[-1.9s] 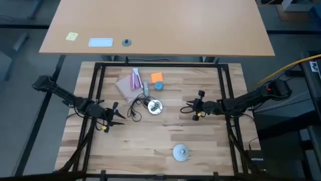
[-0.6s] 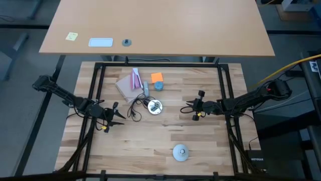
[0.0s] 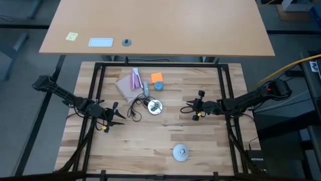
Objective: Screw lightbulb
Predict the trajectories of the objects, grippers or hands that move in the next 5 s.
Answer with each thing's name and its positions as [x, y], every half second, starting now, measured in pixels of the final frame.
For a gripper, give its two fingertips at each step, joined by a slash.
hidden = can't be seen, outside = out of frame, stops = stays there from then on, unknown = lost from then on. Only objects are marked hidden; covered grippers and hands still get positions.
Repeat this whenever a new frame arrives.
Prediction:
robot's right gripper: [186, 103]/[187, 102] [186, 105]/[186, 104] [184, 107]/[185, 104] [178, 125]/[175, 117] [185, 139]/[182, 131] [190, 155]/[188, 148] [190, 155]/[188, 148] [190, 154]/[188, 148] [188, 155]/[187, 149] [183, 157]/[182, 151] [182, 156]/[181, 149]

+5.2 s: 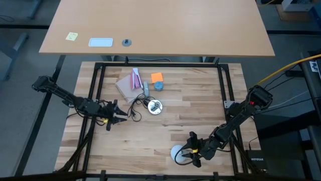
white light bulb: [178, 153] [177, 151] [177, 150] [177, 150] [177, 150] [177, 150] [177, 150] [176, 148] [175, 145] [172, 143] [166, 140]
robot's right gripper: [182, 156]/[181, 149] [180, 153]/[180, 146] [180, 154]/[180, 143] [177, 155]/[177, 140] [175, 156]/[175, 142] [174, 153]/[175, 139] [174, 153]/[174, 140] [174, 149]/[174, 141] [172, 146]/[173, 140] [168, 142]/[169, 136] [163, 138]/[164, 132]

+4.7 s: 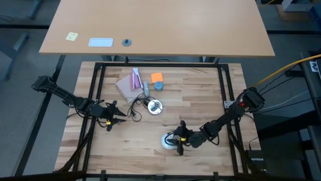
white light bulb: [170, 141] [164, 139] [164, 139] [167, 137] [171, 135] [175, 133] [175, 133] stops
round silver lamp socket with black cord: [155, 107] [155, 107] [155, 107] [155, 107] [155, 107] [155, 107] [155, 107] [155, 107] [154, 107] [153, 106] [157, 113]
robot's left gripper: [126, 117]/[126, 121] [128, 115]/[127, 119] [128, 108]/[127, 111] [143, 107]/[143, 111] [158, 105]/[157, 109] [154, 106]/[153, 110] [154, 110]/[154, 111] [153, 109]/[152, 113] [149, 110]/[148, 113] [151, 107]/[150, 108] [157, 108]/[157, 108]
robot's right gripper: [166, 139]/[167, 134] [162, 139]/[163, 133] [162, 139]/[162, 132] [163, 138]/[163, 132] [171, 135]/[171, 129] stops

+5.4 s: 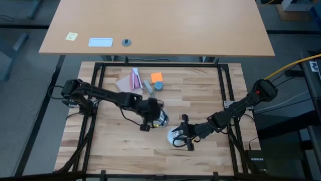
white light bulb: [175, 136] [175, 136] [175, 135] [176, 131] [176, 126] [178, 119] [181, 104] [181, 104] stops
round silver lamp socket with black cord: [160, 119] [146, 126] [160, 129] [161, 126] [162, 124] [164, 122] stops
robot's left gripper: [156, 120]/[156, 120] [144, 125]/[144, 125] [157, 127]/[157, 127] [163, 120]/[163, 122] [164, 119]/[163, 124] [165, 116]/[164, 121] [164, 118]/[165, 123] [169, 116]/[171, 120] [173, 109]/[175, 112] [176, 112]/[178, 115] [177, 111]/[179, 113]
robot's right gripper: [173, 138]/[172, 132] [173, 139]/[172, 133] [173, 138]/[172, 131] [173, 133]/[173, 126] [174, 132]/[174, 126] [174, 124]/[175, 118] [179, 105]/[177, 104] [179, 106]/[175, 107] [178, 105]/[175, 105] stops

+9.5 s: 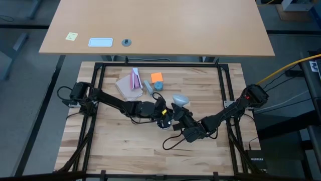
white light bulb: [179, 103] [178, 98] [177, 94] [172, 90] [153, 89] [152, 106] [158, 113] [149, 103] [128, 92] [125, 96] [134, 99]
robot's left gripper: [177, 112]/[179, 114] [178, 110]/[179, 112] [176, 102]/[178, 104] [169, 98]/[171, 101] [147, 94]/[148, 98] [139, 115]/[140, 119] [158, 123]/[159, 127] [141, 107]/[141, 111] [122, 99]/[122, 103] [117, 103]/[118, 106] [136, 107]/[136, 111]
robot's right gripper: [176, 104]/[172, 103] [178, 108]/[174, 108] [181, 114]/[179, 114] [181, 115]/[184, 110] [199, 97]/[206, 88] [198, 114]/[200, 102] [188, 129]/[189, 118] [188, 131]/[188, 119] [187, 129]/[188, 118] [187, 129]/[188, 118] [186, 127]/[188, 115]

